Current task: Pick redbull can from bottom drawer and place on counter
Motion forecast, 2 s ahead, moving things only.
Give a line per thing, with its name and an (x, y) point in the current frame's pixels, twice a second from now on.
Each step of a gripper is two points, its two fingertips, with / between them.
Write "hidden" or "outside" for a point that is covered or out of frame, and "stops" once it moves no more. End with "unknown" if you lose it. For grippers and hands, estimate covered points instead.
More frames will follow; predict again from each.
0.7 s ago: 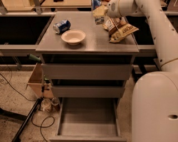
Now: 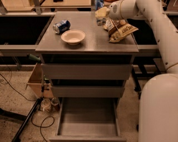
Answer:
slim blue and silver Red Bull can: (100, 12) (98, 16) (96, 21) (95, 26) (94, 27)
robot gripper: (96, 14)/(96, 11) (93, 18)/(94, 14) (91, 23)/(92, 19) (90, 27)/(91, 23) (89, 29)/(90, 24)

